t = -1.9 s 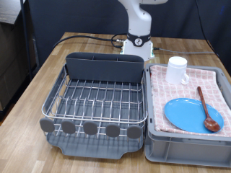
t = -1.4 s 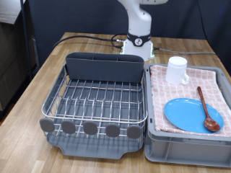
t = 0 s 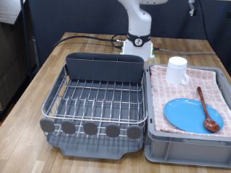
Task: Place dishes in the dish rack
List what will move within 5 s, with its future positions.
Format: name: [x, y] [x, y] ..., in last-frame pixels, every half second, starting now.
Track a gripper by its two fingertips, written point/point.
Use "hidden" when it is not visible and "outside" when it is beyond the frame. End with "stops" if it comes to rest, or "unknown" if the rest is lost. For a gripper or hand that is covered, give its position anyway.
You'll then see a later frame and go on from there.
brown wooden spoon: [207, 112] [207, 112] [207, 112] [207, 112] [207, 112] [207, 112] [207, 112] [207, 112] [204, 112] [201, 111] [203, 102]
gripper: [195, 16]/[225, 19] [198, 36]/[228, 39] [197, 61]/[225, 64] [197, 79]/[225, 82] [199, 89]/[226, 92] [196, 97]/[223, 100] [192, 101]/[218, 105] [189, 103]/[214, 108] [188, 104]/[211, 109] [197, 107]/[202, 108] [201, 106]/[203, 106]

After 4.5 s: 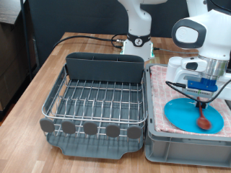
brown wooden spoon: [201, 111] [203, 102] [204, 92] [204, 83] [195, 72] [180, 62] [165, 51] [152, 45] [141, 40] [134, 38] [134, 40]
gripper: [197, 107]/[202, 108] [201, 106]/[203, 106] [205, 98]/[208, 99] [202, 79]/[205, 79] [194, 70]/[197, 71] [175, 57]/[177, 58] [167, 51]/[168, 52] [152, 43]/[153, 44] [138, 39]/[138, 40] [134, 37]/[134, 38] [135, 40]/[135, 41]

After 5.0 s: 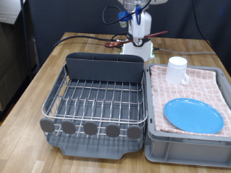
brown wooden spoon: [134, 40] [132, 42] [127, 47] [122, 52] [117, 59] stops
gripper: [135, 40]/[135, 41] [134, 41]/[134, 42] [129, 46]/[129, 47] [121, 53]/[121, 54] [119, 56]/[119, 59] [120, 53]/[119, 63] [124, 48]/[122, 59] [127, 38]/[126, 48] [127, 34]/[128, 43] [136, 35]/[147, 45] [147, 39]/[164, 49]

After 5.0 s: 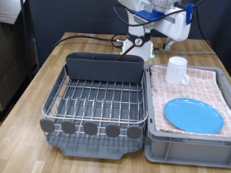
gripper: [147, 39]/[164, 49] [157, 43]/[177, 52] [172, 45]/[194, 54] [177, 58]/[200, 66] [173, 76]/[196, 81] [172, 79]/[194, 83] [167, 84]/[188, 88] [164, 90]/[184, 94] [165, 96]/[186, 99] [167, 100]/[188, 103] [170, 102]/[189, 104]

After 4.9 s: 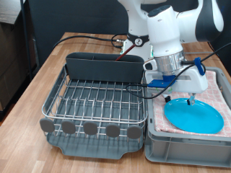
blue plate: [194, 116] [201, 116] [203, 116] [199, 115] [192, 112] [186, 104] [182, 94] [182, 82] [181, 69] [157, 62] [125, 53]
gripper: [169, 102]/[191, 104] [175, 102]/[184, 103] [179, 103]/[180, 103] [174, 103]/[175, 103] [167, 98]/[168, 98] [163, 87]/[164, 87] [163, 74]/[164, 74] [162, 59]/[163, 59] [165, 47]/[166, 47] [148, 41]/[149, 41] [114, 30]/[115, 31]

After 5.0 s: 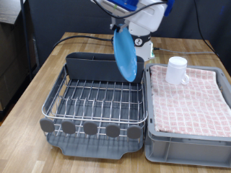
blue plate: [125, 53] [114, 49] [90, 39] [74, 35] [64, 39] [60, 49] [60, 60] [62, 70] [64, 78] [65, 84] [65, 89]
gripper: [114, 30]/[115, 31] [102, 26]/[103, 26] [80, 15]/[81, 15] [64, 7]/[64, 7] [54, 14]/[55, 15] [50, 25]/[51, 26] [53, 38]/[54, 38] [54, 49]/[55, 50] [55, 60]/[56, 60] [56, 65]/[57, 65] [56, 66]/[59, 68]

